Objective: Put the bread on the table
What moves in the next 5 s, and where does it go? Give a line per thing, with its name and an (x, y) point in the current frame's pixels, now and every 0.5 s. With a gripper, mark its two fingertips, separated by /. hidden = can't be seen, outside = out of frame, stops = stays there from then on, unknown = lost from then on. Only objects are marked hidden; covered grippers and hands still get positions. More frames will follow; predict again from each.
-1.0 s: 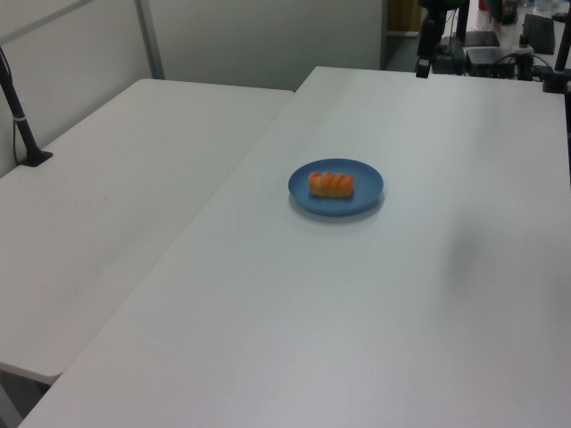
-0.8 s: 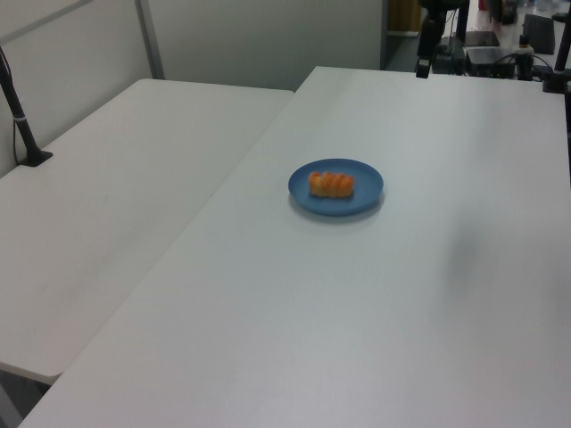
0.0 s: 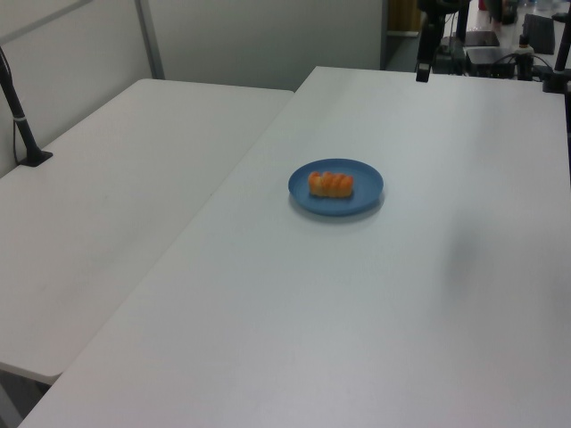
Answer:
golden bread roll: (331, 185) (331, 185) (331, 185) (331, 185) (331, 185) (331, 185) (329, 184) (330, 156) (373, 116) (422, 116) (458, 149)
gripper: (428, 66)/(421, 82) (401, 86)/(394, 102) (359, 121)/(352, 137) (342, 146)/(334, 163) (334, 165)/(326, 182) (333, 175)/(327, 191) (331, 184)/(328, 194) (329, 158)/(326, 167) (370, 114)/(368, 123) (431, 110)/(432, 119) (465, 147)/(468, 157)

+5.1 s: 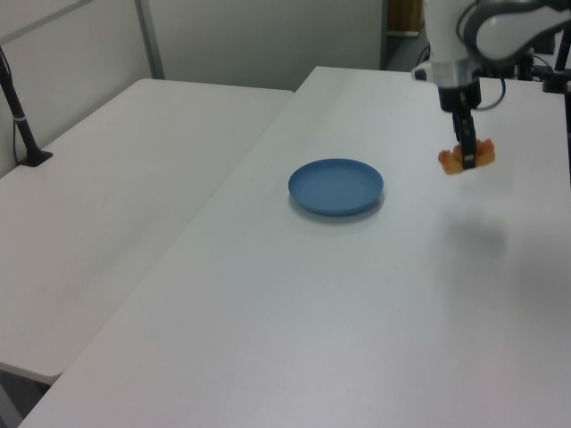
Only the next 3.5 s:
golden bread roll: (467, 157) (464, 189) (458, 206) (459, 211) stops
gripper: (466, 157)/(469, 167) (462, 190)/(466, 201) (455, 208)/(458, 220) (457, 200)/(456, 222) (447, 157)/(442, 178) (429, 90)/(418, 105) (426, 61)/(416, 76) (423, 60)/(419, 75)

